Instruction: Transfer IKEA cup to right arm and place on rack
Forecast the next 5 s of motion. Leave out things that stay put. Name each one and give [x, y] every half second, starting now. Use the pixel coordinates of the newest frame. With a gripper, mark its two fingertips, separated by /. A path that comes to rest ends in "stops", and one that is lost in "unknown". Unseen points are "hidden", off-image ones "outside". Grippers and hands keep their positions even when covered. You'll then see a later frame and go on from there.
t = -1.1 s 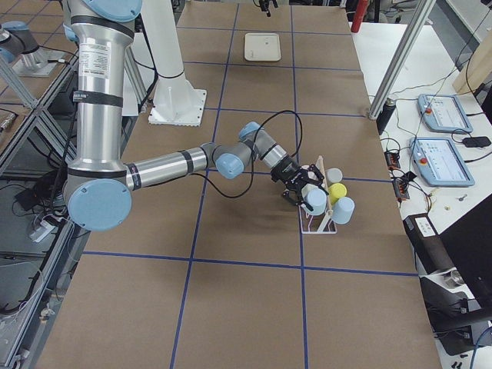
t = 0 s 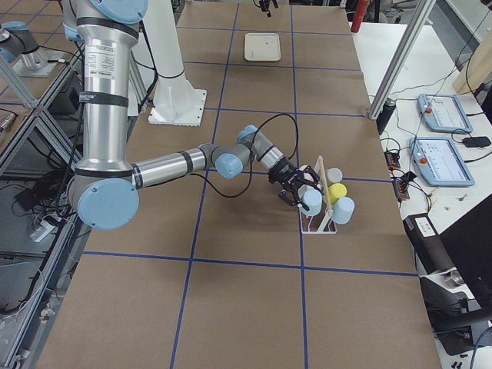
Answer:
robot's right gripper: [310, 210]/[323, 197] [310, 212]/[323, 198] [310, 211]/[323, 198] [313, 209]/[325, 196] [313, 212]/[326, 198] [312, 213]/[324, 200] [309, 212]/[325, 194] [313, 201]/[330, 182] [321, 206]/[343, 187] [314, 230]/[342, 220] [281, 246]/[295, 263]

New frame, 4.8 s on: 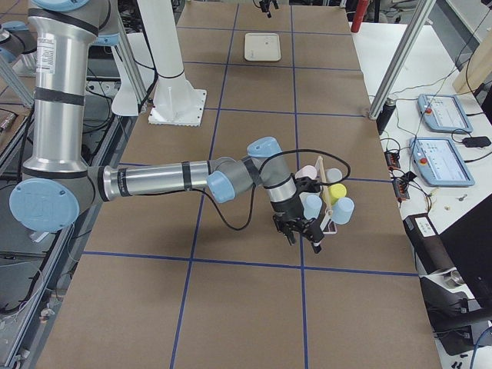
robot's left gripper: [277, 11]/[270, 19] [272, 14]/[265, 21] [270, 2]/[267, 9] outside outside outside outside stops
robot's right gripper: [297, 243]/[320, 249] [263, 243]/[268, 268] [246, 251]/[240, 279] [243, 253]/[236, 280] [242, 254]/[235, 281] [240, 258]/[232, 285] [236, 259]/[228, 286] [226, 261]/[219, 289] [225, 257]/[218, 285] [229, 252]/[223, 280] [230, 249]/[224, 277]

